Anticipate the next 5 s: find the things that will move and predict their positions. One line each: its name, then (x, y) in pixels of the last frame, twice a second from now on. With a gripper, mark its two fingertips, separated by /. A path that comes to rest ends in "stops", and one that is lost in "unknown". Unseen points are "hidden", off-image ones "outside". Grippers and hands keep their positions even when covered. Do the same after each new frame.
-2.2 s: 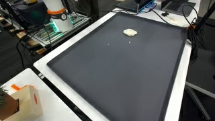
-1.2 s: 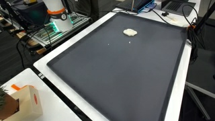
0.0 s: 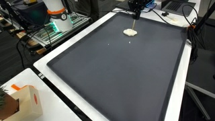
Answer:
thin wooden stick: (134, 24) (131, 27) (128, 31) (125, 34) (124, 35) (123, 37) (123, 37) (124, 36) (125, 34) (129, 30) (132, 24)
gripper: (135, 19)/(136, 19) (132, 24)/(134, 23) (129, 26)/(131, 26) (127, 28)/(128, 29) (126, 30)/(127, 30) (125, 31)/(126, 32) (126, 32)/(127, 32) (127, 31)/(128, 31) (129, 29)/(129, 29) (132, 25)/(132, 25) (134, 19)/(135, 19)

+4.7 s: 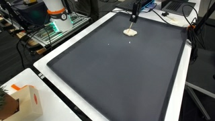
thin wooden stick: (130, 27) (133, 22) (133, 18) (133, 15) (132, 12) (130, 15) (129, 19) (131, 22) (131, 24) (132, 27) (132, 28)
gripper: (133, 22)/(133, 22) (135, 16)/(136, 16) (135, 11)/(136, 10) (136, 6)/(136, 5) (135, 6)/(135, 5) (133, 10)/(133, 9) (131, 15)/(131, 14) (132, 17)/(132, 16) (135, 20)/(134, 19) (134, 23)/(134, 22) (134, 24)/(134, 23)

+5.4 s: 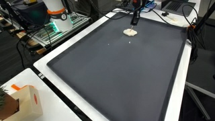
thin wooden stick: (131, 29) (131, 30) (132, 30) (133, 28) (134, 27) (135, 22) (136, 19) (136, 18) (138, 17) (138, 16) hidden
gripper: (134, 25)/(133, 24) (134, 26)/(134, 25) (134, 27)/(134, 26) (134, 27)/(134, 25) (136, 23)/(136, 22) (139, 16)/(139, 15) (138, 13)/(138, 12) (139, 13)/(138, 12) (139, 14)/(139, 12) (137, 16)/(136, 14) (136, 16)/(136, 14)

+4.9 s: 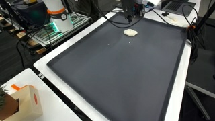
gripper: (136, 16)/(136, 14) (136, 17)/(136, 15) (135, 19)/(135, 17) (135, 21)/(135, 19) (135, 23)/(134, 21) (135, 24)/(135, 22) (137, 24)/(137, 22) (138, 21)/(138, 19) (138, 18)/(138, 16) (137, 16)/(137, 15) (136, 16)/(136, 15)

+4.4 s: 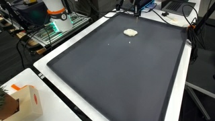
thin wooden stick: (137, 19) (136, 20) (135, 21) (135, 21) (136, 28) (134, 33) (129, 35) (128, 36) (130, 37) stops
gripper: (137, 16)/(137, 15) (136, 16)/(136, 15) (136, 16)/(136, 15) (136, 16)/(137, 15) (139, 23)/(139, 23) (136, 28)/(136, 27) (131, 29)/(131, 29) (130, 30)/(131, 30) (133, 31)/(133, 31) stops

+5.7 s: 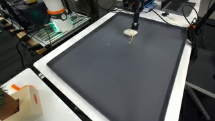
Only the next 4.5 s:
thin wooden stick: (132, 36) (136, 32) (139, 29) (138, 25) (137, 21) (136, 19) (133, 21) (131, 24) (130, 25) (131, 26)
gripper: (135, 29)/(135, 30) (138, 26)/(138, 26) (141, 22)/(141, 22) (140, 18)/(140, 18) (139, 15)/(139, 14) (138, 13)/(138, 13) (137, 15)/(137, 14) (133, 19)/(133, 19) stops

